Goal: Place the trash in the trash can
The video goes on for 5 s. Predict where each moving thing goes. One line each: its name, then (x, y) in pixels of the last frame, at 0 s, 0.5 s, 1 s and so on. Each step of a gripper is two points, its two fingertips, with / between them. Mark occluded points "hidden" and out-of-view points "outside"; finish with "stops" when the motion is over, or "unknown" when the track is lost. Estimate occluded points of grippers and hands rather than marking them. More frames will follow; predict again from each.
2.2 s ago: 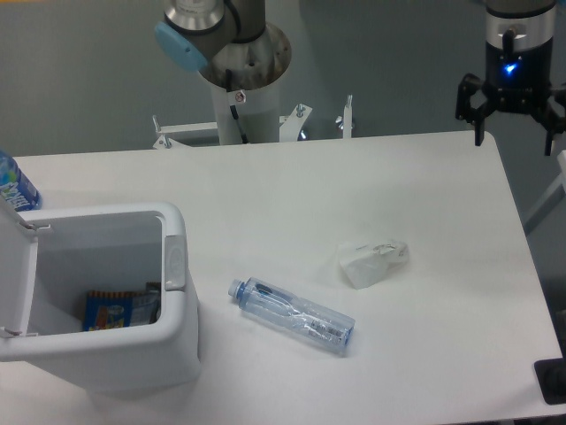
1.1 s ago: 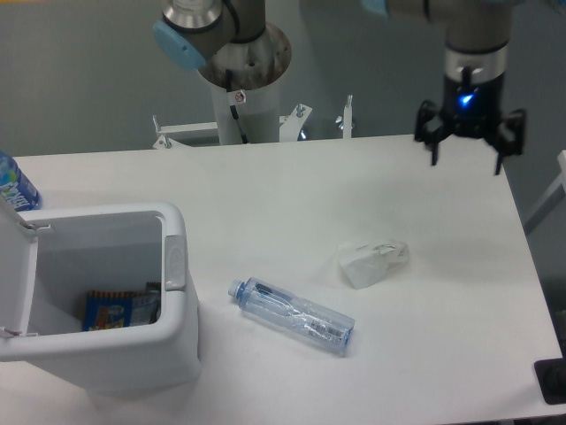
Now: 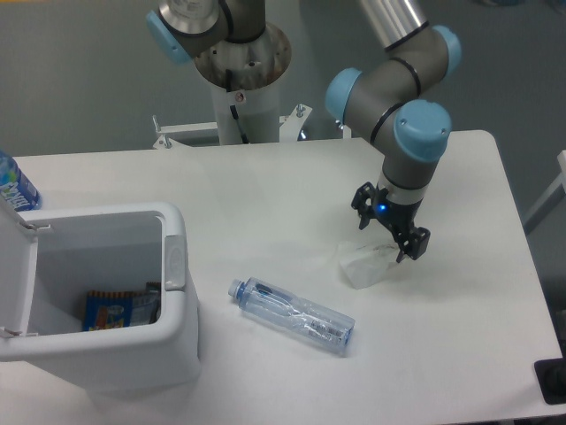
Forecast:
crumpled white wrapper: (372, 263) (368, 264) (387, 280) (426, 295) (395, 283) (238, 270) (138, 275) (111, 302) (129, 301) stops
gripper: (399, 259)/(364, 229) (385, 261)/(367, 246) (392, 256)/(392, 256) (436, 268)/(436, 268) (397, 256)/(397, 256) (273, 235)/(273, 235) (103, 235)/(103, 235) (114, 259)/(45, 221) (241, 266)/(165, 242) (424, 247)/(357, 244) (454, 241)/(402, 262)

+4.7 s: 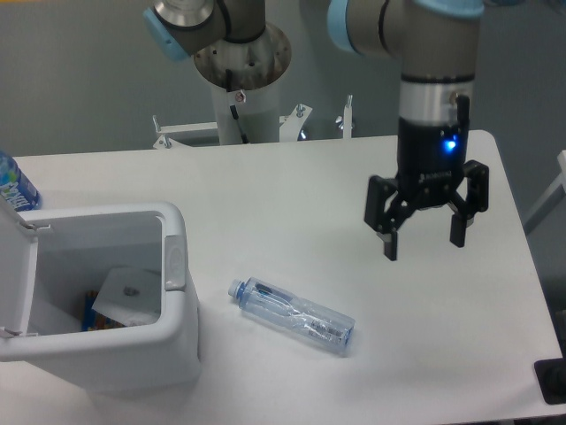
clear plastic bottle: (294, 316) (294, 316) (294, 316) (294, 316) (294, 316) (294, 316) (293, 314) (299, 304) (315, 304) (357, 312) (378, 299)
gripper: (460, 243)/(399, 256) (436, 259)/(389, 286) (387, 306)/(346, 332) (370, 316)/(335, 346) (357, 323)/(321, 353) (356, 316)/(321, 347) (345, 317)/(313, 344) (337, 324)/(315, 342) (339, 325)/(316, 343) (398, 338)/(372, 358) (452, 321)/(415, 338)

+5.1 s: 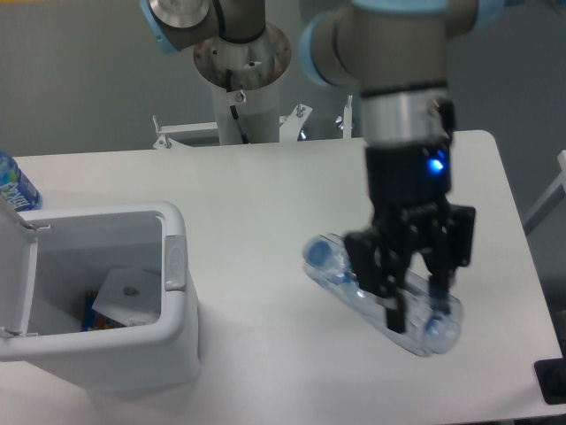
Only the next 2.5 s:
clear plastic bottle: (382, 295) (250, 284) (104, 289) (126, 290) (149, 319) (149, 319)
gripper: (451, 311)/(411, 327) (295, 307)/(236, 312) (122, 322)/(62, 317) (109, 327)/(14, 313) (242, 298)/(146, 297) (461, 260)/(388, 280)

